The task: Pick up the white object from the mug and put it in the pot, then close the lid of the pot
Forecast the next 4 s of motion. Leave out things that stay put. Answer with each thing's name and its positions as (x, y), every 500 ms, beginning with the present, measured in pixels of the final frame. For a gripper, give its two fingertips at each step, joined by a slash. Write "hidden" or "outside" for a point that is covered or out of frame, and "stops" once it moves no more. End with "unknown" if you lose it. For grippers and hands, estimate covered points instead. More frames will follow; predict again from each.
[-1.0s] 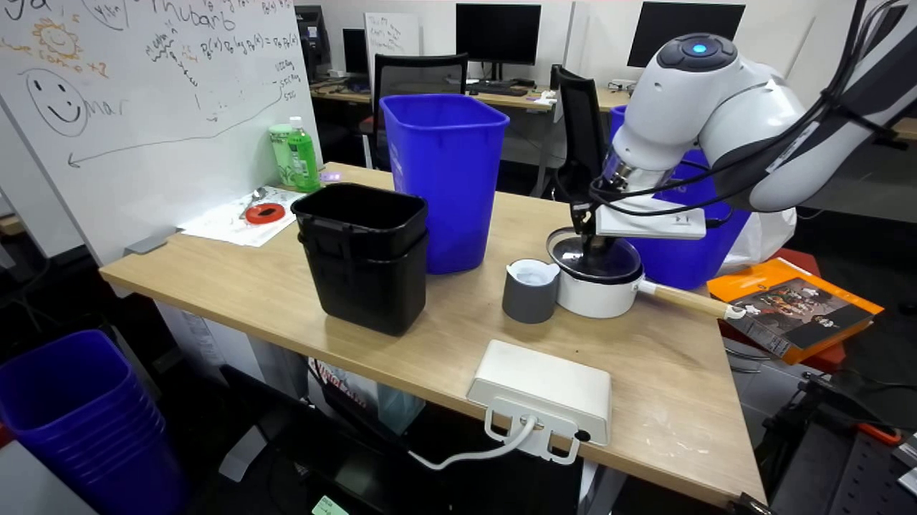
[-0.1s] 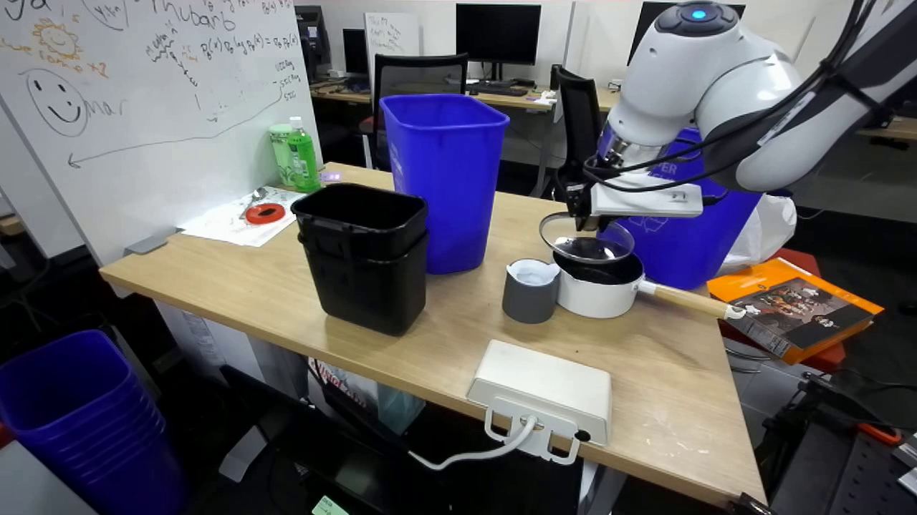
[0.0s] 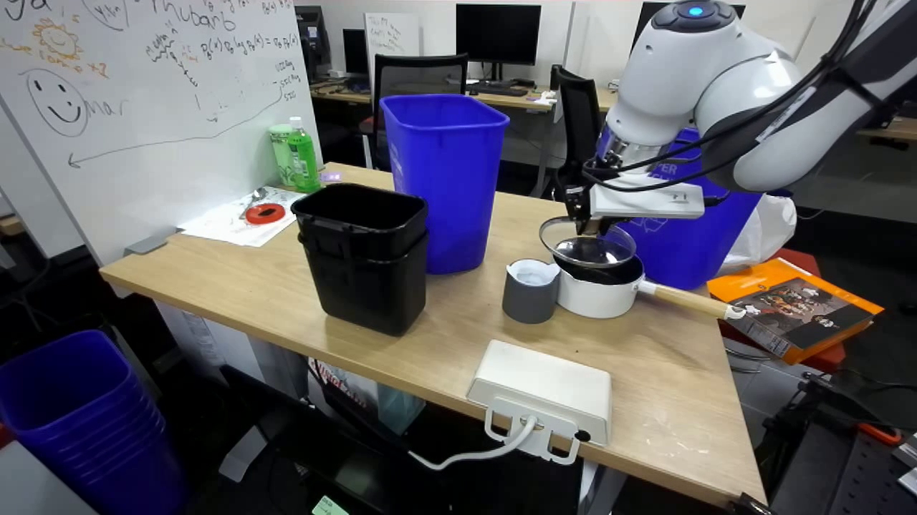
glass pot lid: (587, 242) (613, 243) (623, 242) (613, 253) (598, 255) (581, 253) (567, 256) stops
white pot with wooden handle: (605, 280) (605, 280) (605, 280) (604, 281) (595, 279) (583, 277) (573, 279) stops
gray mug: (532, 290) (532, 290) (532, 290) (532, 290) (526, 292) (517, 295) (508, 299) (502, 302) (502, 302)
gripper: (599, 231)/(579, 231) (625, 226)/(604, 228) (634, 237)/(614, 238) (627, 247)/(607, 244) (610, 247)/(590, 243) (593, 245)/(574, 243) (569, 249)/(551, 249) (570, 248)/(552, 250) (581, 247)/(558, 251)

